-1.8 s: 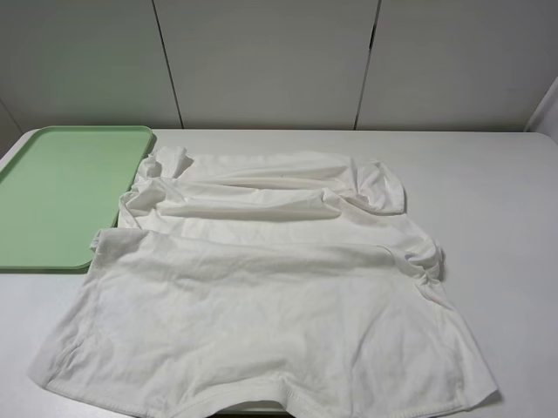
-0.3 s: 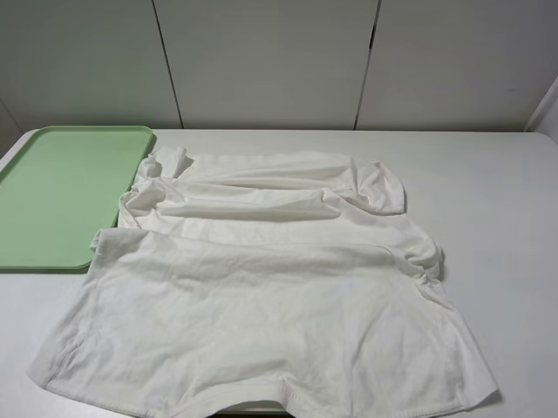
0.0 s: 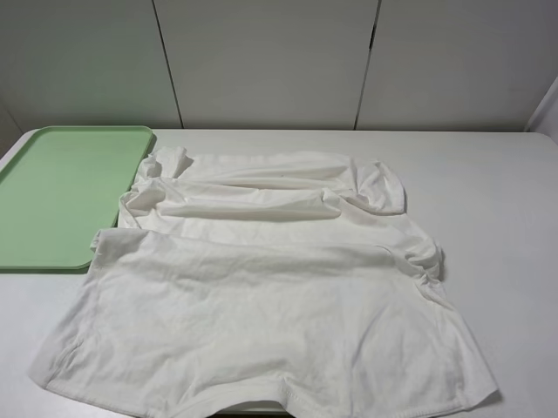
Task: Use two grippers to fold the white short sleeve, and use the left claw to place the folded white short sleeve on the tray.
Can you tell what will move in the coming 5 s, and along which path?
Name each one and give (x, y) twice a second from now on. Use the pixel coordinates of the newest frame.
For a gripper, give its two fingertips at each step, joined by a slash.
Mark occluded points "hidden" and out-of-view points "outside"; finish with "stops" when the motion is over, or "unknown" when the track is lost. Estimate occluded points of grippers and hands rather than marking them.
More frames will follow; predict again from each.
left gripper: outside outside outside (47, 279)/(40, 288) (84, 277)/(76, 286) (96, 273)/(89, 280) (111, 238)/(105, 244) (118, 220)/(113, 227) (121, 213)/(116, 219) (124, 206)/(119, 212) (128, 221)/(123, 227)
right gripper: outside outside outside (449, 272)/(456, 281) (403, 270)/(410, 278) (380, 258)/(387, 266) (398, 267)/(418, 277) (417, 274)/(435, 279) (421, 282)/(432, 284) (426, 292)/(434, 293) (438, 297)/(443, 297)

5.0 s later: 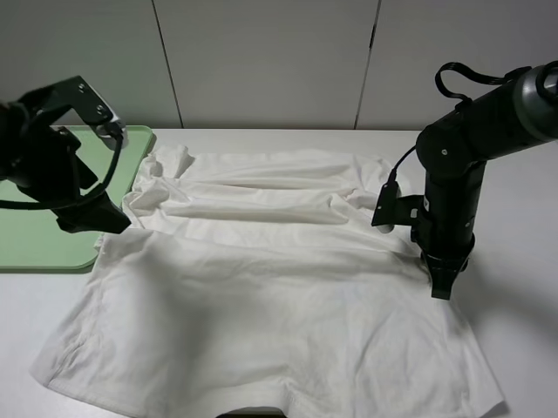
white short-sleeve shirt: (269, 295) (272, 296) (272, 296) (276, 285) (279, 273) (281, 173) (288, 100) (309, 196) (292, 231) (302, 243) (310, 257)
left gripper: (129, 224)/(124, 230) (139, 239)/(132, 242) (143, 264)/(135, 267) (140, 241)/(133, 245) (138, 218)/(130, 222) outside outside (71, 28)/(65, 35) (119, 160)/(115, 158) (135, 182)/(131, 179) (147, 210)/(142, 207)
right gripper: (439, 297)/(444, 297) (441, 299)/(446, 299) (439, 298)/(444, 298) (444, 273)/(449, 274) (449, 249)/(454, 250) outside outside outside (460, 149)/(466, 149) (458, 135)/(464, 137) (462, 138)/(468, 140)

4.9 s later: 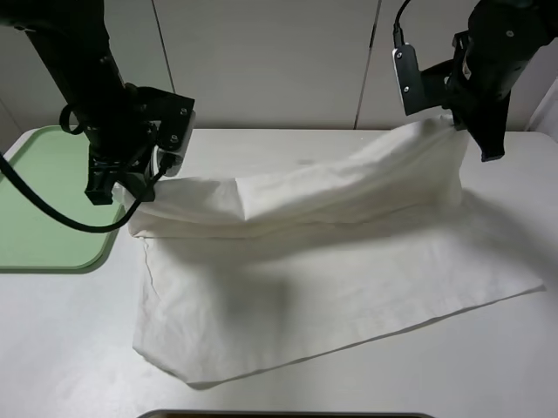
white short-sleeve shirt: (310, 253) (311, 270) (312, 282) (310, 285) (307, 286) stops
left gripper: (148, 199)/(143, 196) (143, 247)/(139, 243) (145, 280)/(141, 276) (140, 284)/(140, 271) (118, 281)/(128, 252) (101, 245)/(107, 184) (91, 130)/(90, 99) outside outside outside outside
right gripper: (457, 125)/(462, 127) (480, 179)/(485, 181) (495, 223)/(500, 226) (502, 241)/(516, 245) (511, 247)/(544, 253) (481, 203)/(518, 218) (447, 123)/(467, 139) (449, 64)/(454, 75) (457, 45)/(459, 57) (455, 42)/(457, 54) (453, 38)/(454, 50)

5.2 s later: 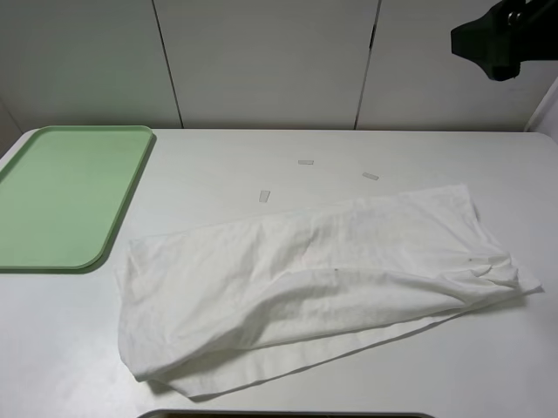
right gripper: (452, 37)/(453, 49) (440, 43)/(442, 56) (429, 50)/(430, 62) (420, 60)/(420, 72) (388, 168)/(391, 178) (390, 239)/(396, 249) (423, 220)/(455, 224) (438, 218)/(481, 220) (446, 225)/(489, 226) (451, 226)/(496, 228) (445, 234)/(472, 236)

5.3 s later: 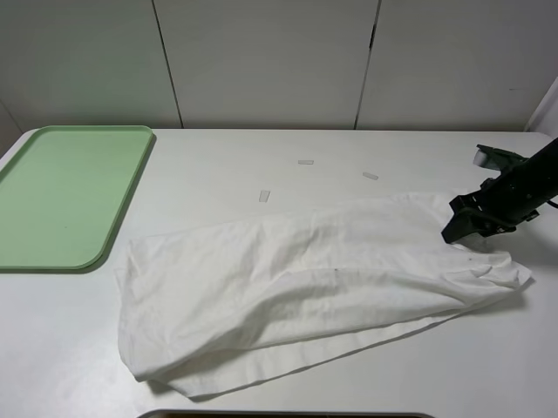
white short-sleeve shirt: (304, 287) (305, 289) (299, 289) (292, 289) (269, 295) (265, 295) stops
right gripper: (446, 238)/(452, 239) (450, 245)/(456, 246) (428, 235)/(434, 234) (406, 225)/(412, 223) (353, 226)/(358, 224) (324, 220)/(333, 218) (270, 218)/(290, 215) (291, 238)/(313, 234) (359, 228)/(384, 222) (433, 185)/(464, 179) outside

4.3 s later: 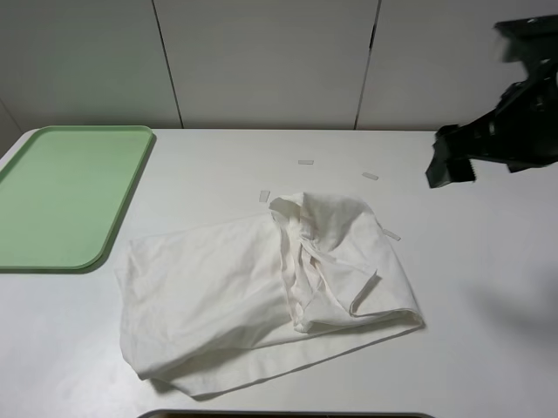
left gripper: outside outside outside outside outside outside outside outside outside (78, 222)/(76, 233) (99, 243)/(86, 255)

